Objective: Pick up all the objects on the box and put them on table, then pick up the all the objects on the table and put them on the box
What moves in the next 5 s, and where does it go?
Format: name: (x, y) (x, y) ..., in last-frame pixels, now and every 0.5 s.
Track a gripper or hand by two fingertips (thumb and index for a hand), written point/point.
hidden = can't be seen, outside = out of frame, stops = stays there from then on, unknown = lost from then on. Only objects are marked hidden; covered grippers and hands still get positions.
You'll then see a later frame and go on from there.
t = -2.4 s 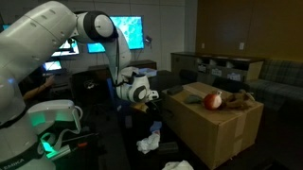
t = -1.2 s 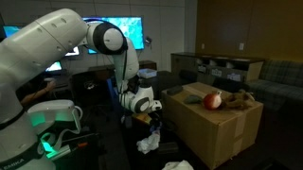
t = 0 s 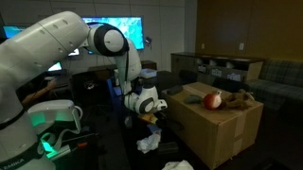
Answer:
human hand on the left: (53, 80)/(56, 81) (52, 81)/(55, 83) (51, 83)/(55, 84) (50, 83)/(54, 84) (52, 83)/(56, 84) (53, 82)/(57, 84) (52, 79)/(56, 81) (51, 72)/(55, 73) (51, 70)/(54, 72) (51, 73)/(54, 74) (51, 76)/(54, 77)
gripper: (162, 128)/(152, 124) (161, 130)/(151, 126) (159, 132)/(149, 128) (158, 133)/(150, 129) (146, 129)/(144, 128) (147, 127)/(147, 126) (157, 129)/(157, 128) (157, 127)/(157, 127) (158, 117)/(157, 117) (152, 115)/(151, 113) (150, 116)/(144, 112)

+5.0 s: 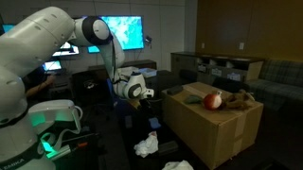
blue sponge: (154, 123) (154, 123) (154, 123) (154, 123) (154, 123) (156, 124) (157, 124) (154, 126) (148, 127) stops
human hand on the left: (51, 76)/(54, 77) (52, 77)/(56, 78) (53, 78)/(57, 79) (53, 79)/(57, 80) (55, 80)/(59, 82) (57, 81)/(61, 82) (53, 81)/(57, 82) (49, 79)/(53, 80) (50, 75)/(54, 77) stops
gripper: (150, 116)/(144, 112) (150, 117)/(142, 112) (149, 120)/(140, 115) (152, 122)/(143, 117) (155, 122)/(146, 118) (158, 124)/(149, 119) (160, 125)/(151, 120) (158, 127)/(150, 123) (149, 128)/(143, 123) (144, 125)/(139, 120) (148, 122)/(143, 117)

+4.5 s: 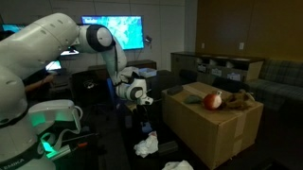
human hand on the left: (51, 75)/(55, 76) (52, 74)/(56, 76) (52, 74)/(56, 75) (51, 76)/(56, 77) (50, 78)/(55, 80) (50, 78)/(54, 80) (49, 78)/(54, 79) (49, 77)/(53, 79) (49, 79)/(53, 81) (49, 82)/(54, 84) (50, 84)/(54, 85)
gripper: (144, 126)/(139, 120) (147, 122)/(142, 117) (147, 124)/(145, 119) (146, 122)/(147, 115) (144, 121)/(149, 115) (139, 122)/(147, 117) (136, 125)/(145, 122) (136, 124)/(146, 120) (140, 121)/(150, 117) (143, 124)/(153, 120) (144, 127)/(155, 124)

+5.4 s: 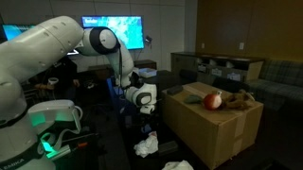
human hand on the left: (50, 85)/(54, 87) (51, 82)/(55, 84) (52, 80)/(56, 82) (50, 79)/(55, 81) (51, 80)/(55, 82) (49, 82)/(54, 84) (50, 82)/(54, 84) (50, 82)/(54, 84) (50, 82)/(54, 84) (50, 79)/(54, 81) (49, 77)/(54, 79)

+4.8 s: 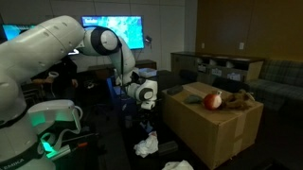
blue sponge: (147, 127) (145, 126) (144, 124) (147, 119) (154, 110) (164, 101) (178, 93) (191, 85) (198, 85) (200, 87) (202, 90)
human hand on the left: (49, 77)/(54, 79) (49, 77)/(54, 79) (48, 72)/(52, 74) (46, 65)/(50, 67) (46, 56)/(50, 58) (53, 52)/(57, 54) (65, 51)/(70, 53) (78, 49)/(82, 51) (84, 52)/(88, 54) outside outside
human hand on the right: (73, 84)/(76, 87) (73, 84)/(76, 87) (73, 84)/(75, 87) (71, 85)/(73, 88) (68, 85)/(70, 88) (69, 85)/(72, 88) (74, 85)/(76, 88) (78, 85)/(81, 87) stops
gripper: (146, 128)/(151, 127) (148, 126)/(149, 126) (147, 126)/(148, 125) (149, 120)/(150, 120) (156, 110)/(157, 109) (169, 97)/(170, 97) (186, 84)/(187, 83) (198, 79)/(198, 79) (202, 81)/(202, 80) (204, 85)/(204, 84) (206, 83)/(205, 80)

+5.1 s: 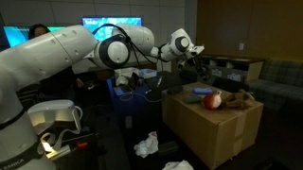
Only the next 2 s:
human hand on the right: (78, 85)/(81, 87) (72, 85)/(75, 88) (68, 86)/(71, 90) (65, 87)/(68, 90) (63, 87)/(67, 90)
gripper: (207, 80)/(205, 77) (205, 63)/(200, 60) (197, 54)/(192, 52) (189, 52)/(185, 51) (177, 57)/(174, 56)

